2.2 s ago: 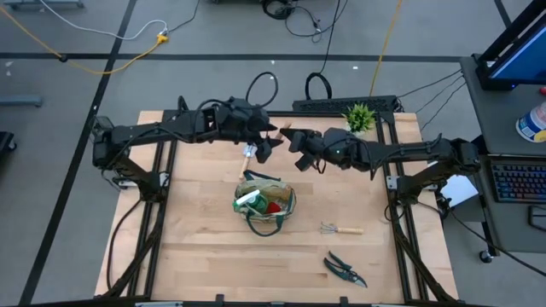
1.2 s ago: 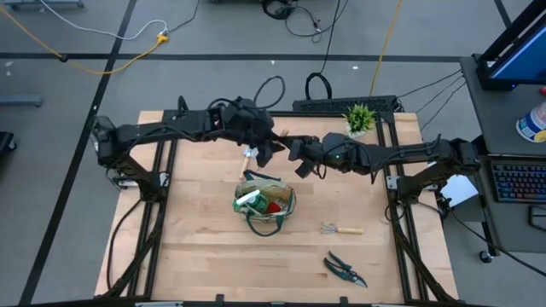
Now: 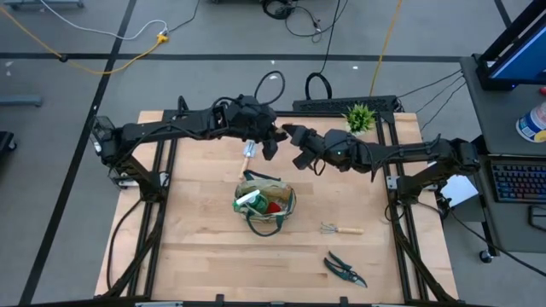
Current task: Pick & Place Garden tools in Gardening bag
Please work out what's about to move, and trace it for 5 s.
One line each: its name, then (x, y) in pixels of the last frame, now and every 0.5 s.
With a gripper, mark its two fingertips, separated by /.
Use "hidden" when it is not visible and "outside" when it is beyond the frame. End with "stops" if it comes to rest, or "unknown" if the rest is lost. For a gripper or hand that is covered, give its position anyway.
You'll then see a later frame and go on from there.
narrow wooden-handled trowel: (273, 138) (270, 136) (270, 135) (269, 134) (271, 126) (274, 118) (277, 120) (281, 122) (284, 124) stops
robot's left gripper: (283, 138)/(284, 140) (283, 137)/(284, 139) (282, 135)/(283, 137) (279, 132)/(281, 134) (282, 125)/(284, 127) (291, 111)/(292, 113) (298, 115)/(299, 118) (301, 119)/(302, 122) (301, 121)/(302, 124) (301, 122)/(302, 125) (299, 117)/(301, 127)
robot's right gripper: (286, 124)/(284, 122) (286, 122)/(284, 120) (287, 118)/(285, 116) (295, 108)/(294, 106) (318, 85)/(319, 81) (312, 96)/(315, 91) (305, 111)/(307, 100) (294, 120)/(295, 103) (290, 119)/(290, 105) (290, 113)/(290, 110) (289, 113)/(289, 110)

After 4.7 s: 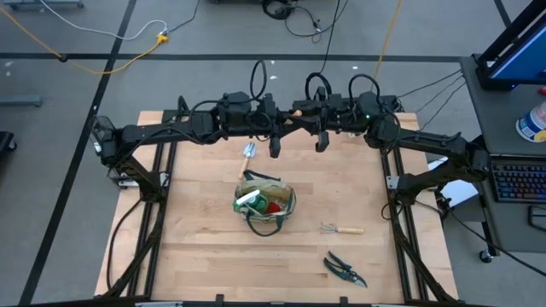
narrow wooden-handled trowel: (285, 124) (286, 124) (288, 123) (288, 154) (284, 176) (278, 182) (272, 181) (269, 180) (269, 181) (267, 185) (266, 187)
robot's left gripper: (301, 122)/(302, 125) (293, 112)/(297, 127) (252, 111)/(261, 127) (241, 128)/(251, 141) (243, 138)/(252, 150) (231, 149)/(237, 162) (217, 150)/(222, 163) (216, 152)/(221, 165) stops
robot's right gripper: (290, 113)/(290, 110) (288, 114)/(289, 110) (289, 114)/(290, 111) (286, 150)/(286, 147) (284, 169)/(282, 165) (272, 176)/(271, 172) (264, 168)/(264, 165) (266, 163)/(268, 161) (271, 160)/(273, 158) (265, 169)/(268, 167) (266, 171)/(269, 168)

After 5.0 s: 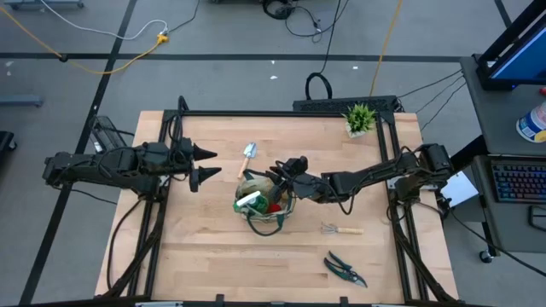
robot's left gripper: (217, 154)/(221, 168) (217, 154)/(221, 168) (217, 154)/(221, 168) (217, 152)/(221, 166) (214, 132)/(224, 143) (227, 125)/(238, 135) (233, 137)/(244, 147) (234, 152)/(245, 160) (232, 159)/(243, 167) (232, 159)/(244, 167) (237, 165)/(249, 172)
robot's right gripper: (266, 171)/(269, 168) (263, 173)/(266, 169) (271, 155)/(272, 155) (299, 143)/(299, 143) (321, 144)/(321, 144) (329, 147)/(329, 147) (344, 148)/(344, 148) (354, 147)/(354, 147) stops

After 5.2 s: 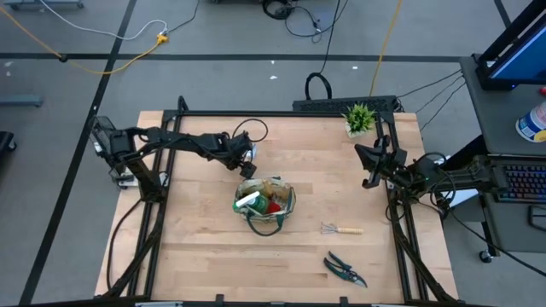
wide wooden-handled trowel: (247, 159) (248, 159) (242, 155) (233, 142) (231, 131) (240, 137) (245, 145) (249, 147) (253, 146) (257, 152) (259, 155)
robot's left gripper: (236, 166)/(248, 173) (235, 166)/(239, 169) (232, 166)/(235, 168) (221, 145)/(224, 147) (230, 136)/(233, 137) (237, 155)/(239, 155) (242, 162)/(243, 161) (245, 158)/(246, 157) (249, 156)/(250, 154) (257, 162)/(258, 160) (257, 163)/(258, 161)
robot's right gripper: (355, 145)/(355, 145) (355, 145)/(355, 145) (355, 145)/(355, 145) (355, 145)/(355, 145) (349, 148)/(349, 148) (315, 158)/(315, 158) (285, 158)/(285, 158) (275, 153)/(275, 151) (268, 168)/(269, 159) (260, 164)/(260, 155) (259, 163)/(258, 155)

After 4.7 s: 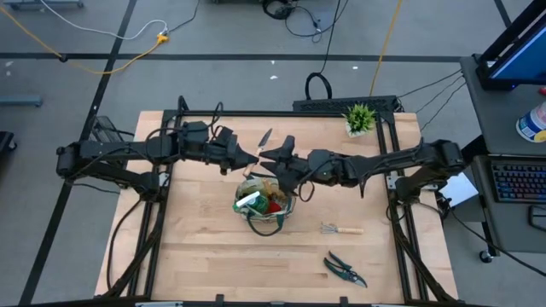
wide wooden-handled trowel: (258, 153) (260, 156) (265, 159) (265, 159) (266, 158) (267, 158) (270, 161) (274, 165) (278, 169) (277, 186) (275, 191)
robot's left gripper: (257, 162)/(258, 160) (260, 166)/(261, 164) (262, 170)/(264, 168) (262, 169)/(263, 167) (262, 165)/(263, 162) (261, 156)/(263, 154) (256, 133)/(258, 132) (242, 127)/(244, 129) (231, 139)/(232, 144) (229, 158)/(231, 164) (224, 166)/(226, 172)
robot's right gripper: (260, 163)/(260, 154) (257, 164)/(256, 156) (258, 161)/(257, 154) (257, 160)/(257, 157) (259, 157)/(258, 154) (261, 157)/(261, 154) (265, 155)/(265, 152) (272, 154)/(272, 149) (271, 169)/(271, 165) (270, 190)/(269, 185) (267, 195)/(267, 190)

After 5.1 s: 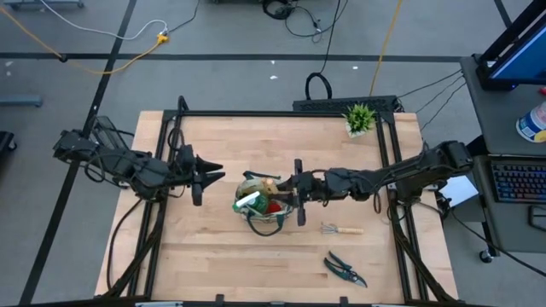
wide wooden-handled trowel: (275, 191) (271, 186) (272, 182) (274, 180) (273, 181) (273, 183) stops
robot's left gripper: (224, 166)/(226, 173) (218, 169)/(219, 175) (214, 177)/(215, 183) (215, 178)/(215, 184) (215, 178)/(215, 185) (215, 178)/(215, 185) (215, 178)/(215, 185) (215, 178)/(215, 185) (215, 178)/(216, 185) (215, 178)/(216, 184) (214, 173)/(215, 178)
robot's right gripper: (268, 193)/(268, 189) (263, 185)/(264, 182) (265, 179)/(267, 175) (266, 176)/(267, 173) (266, 174)/(268, 171) (266, 175)/(268, 171) (265, 177)/(268, 172) (269, 177)/(273, 170) (297, 205)/(298, 197) (325, 221)/(327, 215) (348, 240)/(352, 236)

